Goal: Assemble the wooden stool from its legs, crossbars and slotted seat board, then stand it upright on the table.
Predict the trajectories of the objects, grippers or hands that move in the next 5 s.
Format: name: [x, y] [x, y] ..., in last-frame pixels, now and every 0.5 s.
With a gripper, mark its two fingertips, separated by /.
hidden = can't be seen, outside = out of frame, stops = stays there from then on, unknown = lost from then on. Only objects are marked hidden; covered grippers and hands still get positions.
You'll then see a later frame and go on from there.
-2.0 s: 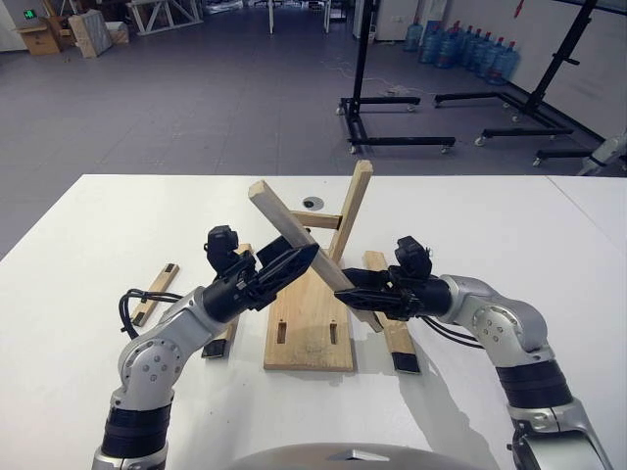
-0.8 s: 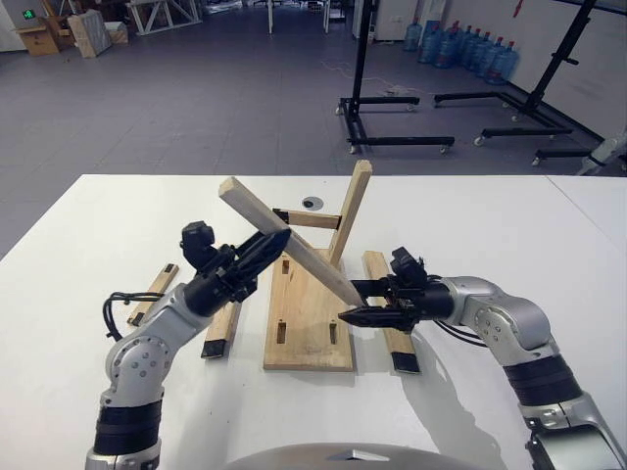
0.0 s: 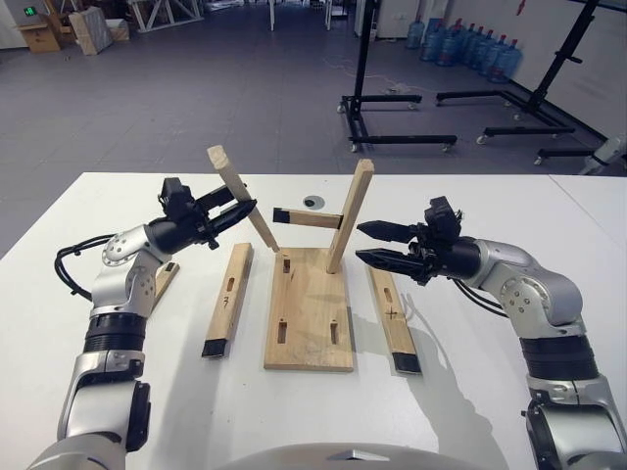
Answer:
wooden stool leg: [244, 199] [262, 216] [263, 220] [265, 225] [265, 229] [264, 230] [264, 230] [265, 230] [269, 230] [277, 230] [284, 230]
wooden stool leg: [350, 216] [350, 216] [351, 218] [352, 220] [351, 222] [351, 222] [351, 222] [353, 222] [358, 222] [361, 223] [365, 222]
short wooden crossbar: [308, 219] [308, 219] [309, 222] [309, 224] [308, 227] [307, 227] [307, 227] [309, 227] [314, 228] [318, 231] [323, 232]
slotted wooden seat board: [309, 308] [309, 308] [312, 312] [316, 316] [318, 321] [319, 322] [319, 323] [322, 323] [328, 322] [331, 323] [337, 321]
left gripper: [257, 202]/[247, 185] [271, 219]/[265, 202] [272, 223]/[267, 206] [272, 228]/[270, 210] [272, 232]/[271, 214] [270, 233]/[269, 215] [270, 233]/[269, 215] [272, 233]/[271, 216] [277, 231]/[274, 215] [286, 229]/[281, 215] [295, 229]/[288, 215]
right gripper: [355, 253]/[357, 226] [353, 248]/[355, 221] [351, 249]/[352, 222] [348, 239]/[350, 211] [320, 230]/[324, 196] [289, 247]/[291, 211] [286, 242]/[288, 215] [289, 237]/[288, 217] [294, 236]/[294, 218] [299, 238]/[297, 221] [304, 240]/[301, 224]

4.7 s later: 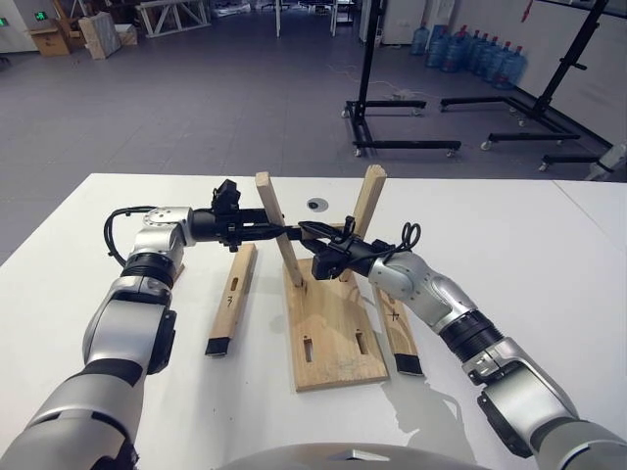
wooden stool leg: [280, 230] [287, 229] [293, 229] [294, 225] [287, 220] stops
wooden stool leg: [362, 223] [367, 221] [372, 219] [375, 215] [368, 210] stops
short wooden crossbar: [319, 232] [326, 232] [331, 232] [333, 227] [327, 222] stops
slotted wooden seat board: [332, 323] [339, 319] [345, 316] [344, 312] [338, 306] stops
left gripper: [291, 229]/[284, 215] [298, 230]/[291, 215] [303, 231]/[296, 215] [304, 228]/[296, 213] [299, 224]/[291, 208] [295, 224]/[288, 208] stops
right gripper: [300, 240]/[298, 223] [307, 240]/[304, 224] [312, 241]/[310, 224] [314, 253]/[315, 226] [374, 182]/[394, 165] [438, 87]/[479, 90] [374, 135]/[404, 135] [350, 160]/[383, 146] [345, 164]/[379, 146] [348, 166]/[382, 148] [350, 166]/[382, 148]

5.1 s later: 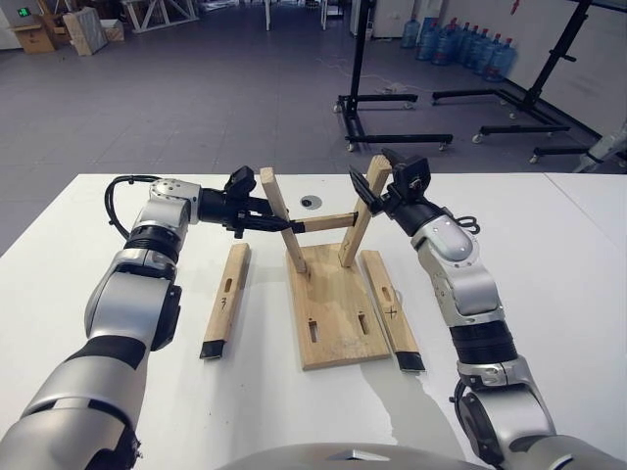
slotted wooden seat board: [334, 305] [335, 305] [325, 304] [319, 303] [322, 302] [320, 302] stops
short wooden crossbar: hidden hidden hidden hidden hidden [154, 295] [154, 295] [154, 295] [152, 295] [165, 272] [261, 223]
left gripper: [294, 225]/[288, 209] [296, 225]/[290, 209] [299, 218]/[292, 194] [300, 214]/[291, 185] [291, 217]/[280, 187] [264, 222]/[251, 200] [219, 253]/[199, 244] [173, 284]/[147, 288] [162, 294]/[141, 293] [172, 278]/[154, 276] [263, 236]/[249, 227]
right gripper: [350, 166]/[382, 148] [352, 166]/[384, 148] [342, 170]/[384, 149] [334, 173]/[383, 149] [331, 172]/[379, 142] [340, 176]/[389, 148] [362, 188]/[418, 167] [384, 201]/[446, 187] [379, 202]/[438, 187] [375, 196]/[430, 181] [357, 186]/[386, 181]

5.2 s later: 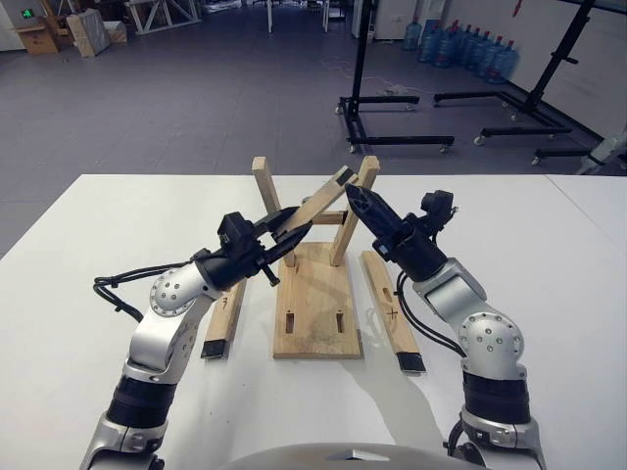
short wooden crossbar: [315, 205] [319, 207] [323, 209] [341, 221] [382, 246] [405, 267] [411, 273] [410, 273] [411, 273] [421, 267] [418, 267]
wooden leg marked 4: [392, 310] [392, 310] [392, 310] [392, 310] [392, 310] [392, 310] [395, 309] [401, 308] [406, 307] [412, 304] [410, 303]
left gripper: [313, 222]/[301, 207] [317, 224]/[305, 208] [321, 225]/[310, 209] [316, 230]/[302, 213] [298, 238]/[277, 220] [276, 228]/[250, 214] [270, 220]/[242, 208] [272, 222]/[245, 210] [271, 223]/[244, 211] [268, 216]/[241, 204] [265, 209]/[237, 197]
right gripper: [346, 184]/[359, 186] [347, 186]/[356, 182] [348, 188]/[354, 179] [364, 198]/[367, 186] [401, 222]/[404, 211] [418, 245]/[421, 235] [421, 253]/[423, 244] [417, 251]/[423, 244] [411, 253]/[424, 250] [416, 261]/[435, 259] [425, 212]/[448, 208]

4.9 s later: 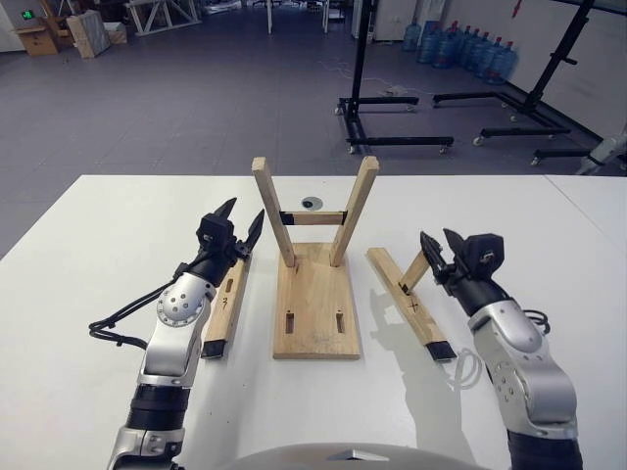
short wooden crossbar: [418, 267] [417, 266] [451, 282] [471, 285] [476, 291] [476, 291] [471, 285] [458, 270] [450, 252] [463, 221] [475, 189]
wooden leg marked 4: [410, 303] [410, 303] [484, 276] [493, 267] [494, 266] [494, 266] [492, 265] [489, 261] [485, 252] [481, 226] [477, 200]
left gripper: [265, 209]/[237, 197] [265, 211]/[238, 200] [264, 213]/[237, 203] [270, 215]/[244, 204] [271, 215]/[245, 205] [276, 218]/[250, 206] [278, 219]/[253, 207] [279, 217]/[253, 204] [280, 217]/[255, 204] [285, 223]/[263, 210] [290, 229]/[271, 217]
right gripper: [421, 231]/[444, 228] [439, 133]/[467, 126] [382, 277]/[403, 269] [448, 248]/[472, 240] [518, 231]/[546, 221] [521, 273]/[545, 257] [516, 295]/[539, 277] [496, 290]/[526, 276] [480, 280]/[513, 271] [477, 257]/[501, 256] [474, 234]/[489, 241]

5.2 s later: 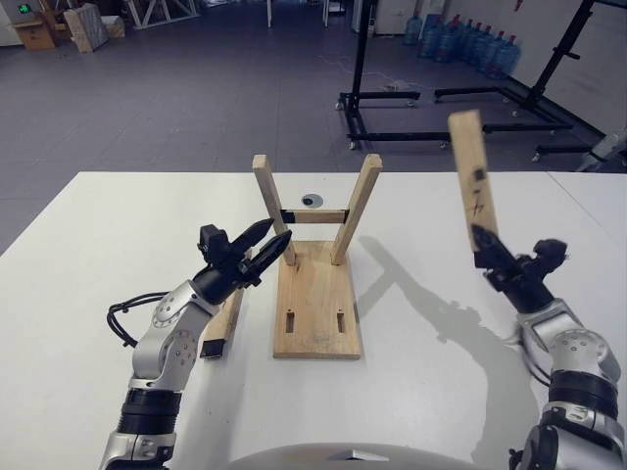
short wooden crossbar: [480, 176] [453, 194] [430, 216] [422, 226] [414, 224] [410, 224] [398, 229] [371, 242] [344, 255] [329, 263] [330, 265]
wooden leg marked 4: [475, 189] [388, 208] [342, 233] [333, 251] [328, 258] [322, 258] [312, 259] [296, 262] [280, 265] stops
left gripper: [292, 231]/[274, 219] [295, 231]/[292, 217] [297, 232]/[299, 214] [300, 236]/[325, 204] [303, 233]/[327, 204] [303, 226]/[322, 203] [301, 224]/[314, 205] [294, 232]/[302, 214] [286, 240]/[290, 223] [285, 246]/[284, 229] [292, 248]/[289, 231]
right gripper: [472, 225]/[484, 235] [411, 257]/[403, 264] [381, 284]/[365, 289] [378, 301]/[360, 307] [374, 305]/[357, 313] [371, 304]/[359, 314] [374, 299]/[368, 308] [388, 289]/[387, 294] [401, 279]/[405, 279] [406, 275]/[413, 272] [399, 277]/[407, 274]

